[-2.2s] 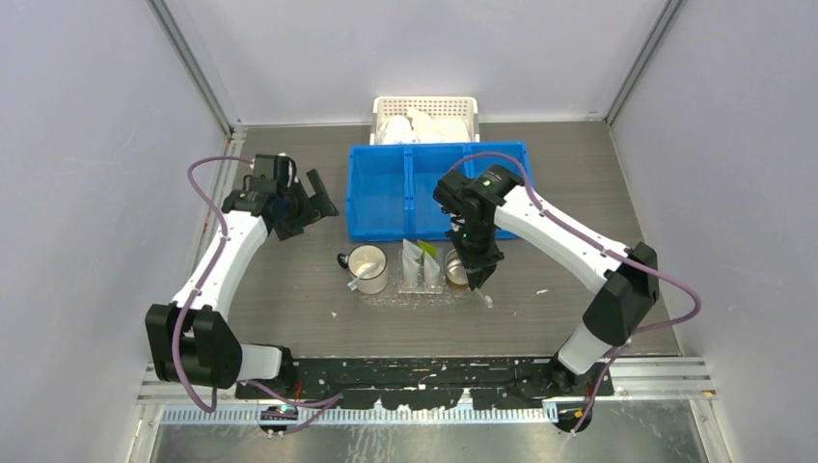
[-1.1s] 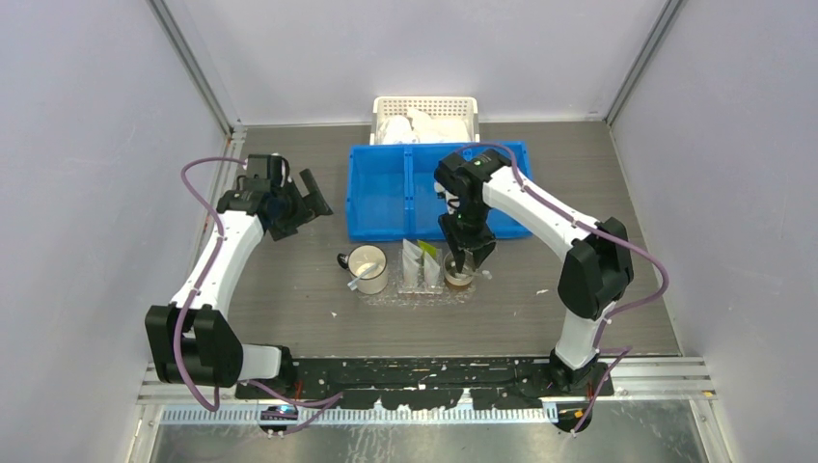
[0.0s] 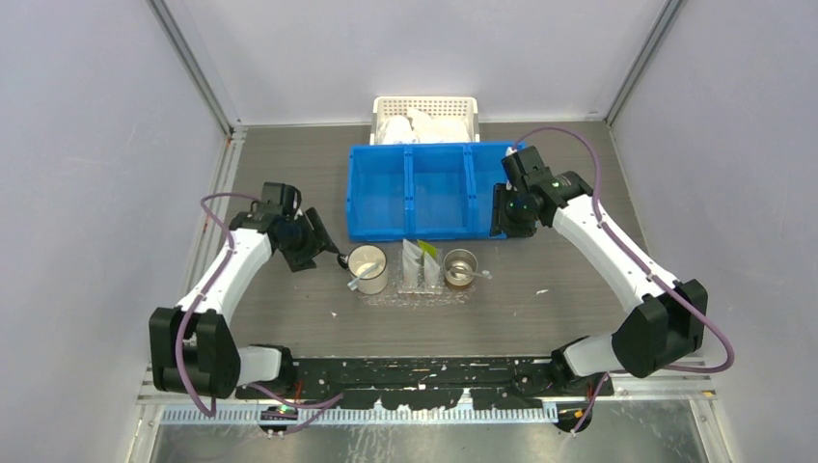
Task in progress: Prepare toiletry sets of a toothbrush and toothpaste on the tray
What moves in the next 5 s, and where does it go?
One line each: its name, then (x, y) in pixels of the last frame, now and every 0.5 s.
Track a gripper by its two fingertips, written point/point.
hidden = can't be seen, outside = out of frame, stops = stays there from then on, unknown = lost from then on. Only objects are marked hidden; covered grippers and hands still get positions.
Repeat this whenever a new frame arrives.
robot's left gripper: (317, 264)/(337, 251) (327, 265)/(347, 253) (335, 266)/(355, 254) (339, 266)/(359, 254) (348, 259)/(368, 248) (351, 257)/(371, 246) (353, 255)/(373, 245) (349, 251)/(373, 238) (322, 216)/(357, 201) (321, 205)/(353, 193) (329, 196)/(347, 189)
robot's right gripper: (493, 233)/(508, 235) (494, 248)/(506, 249) (492, 257)/(504, 259) (491, 262)/(503, 263) (488, 266)/(499, 267) (482, 269)/(493, 270) (475, 275)/(487, 275) (488, 261)/(507, 262) (499, 204)/(536, 210) (513, 196)/(541, 200) (510, 198)/(518, 200)

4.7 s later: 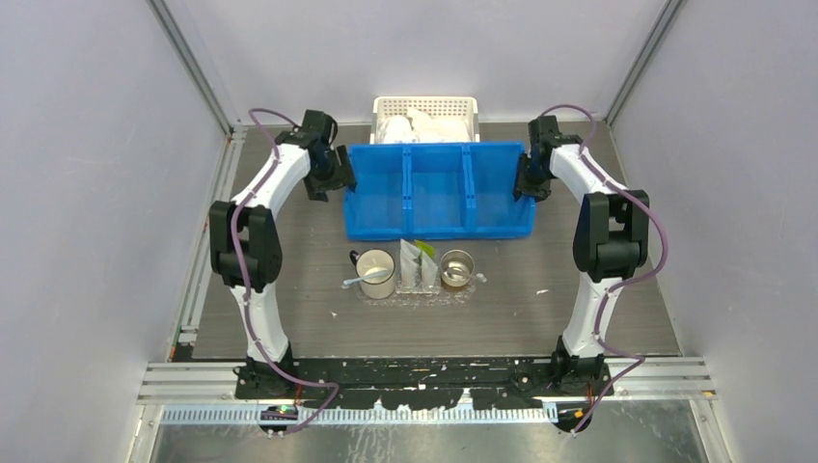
robot's left gripper: (328, 199)/(352, 190) (329, 197)/(347, 191) (331, 182)/(348, 175) (333, 173)/(350, 166) (331, 152)/(349, 144) (326, 150)/(347, 141) (302, 153)/(335, 137) (281, 215)/(317, 202) (282, 236)/(318, 225) (279, 243)/(315, 236) (282, 222)/(317, 219)
robot's right gripper: (515, 200)/(527, 202) (506, 194)/(513, 195) (500, 190)/(507, 191) (498, 187)/(506, 189) (493, 174)/(514, 182) (498, 169)/(521, 177) (523, 152)/(558, 166) (532, 192)/(568, 205) (541, 212)/(578, 225) (550, 229)/(586, 243) (546, 224)/(580, 238)

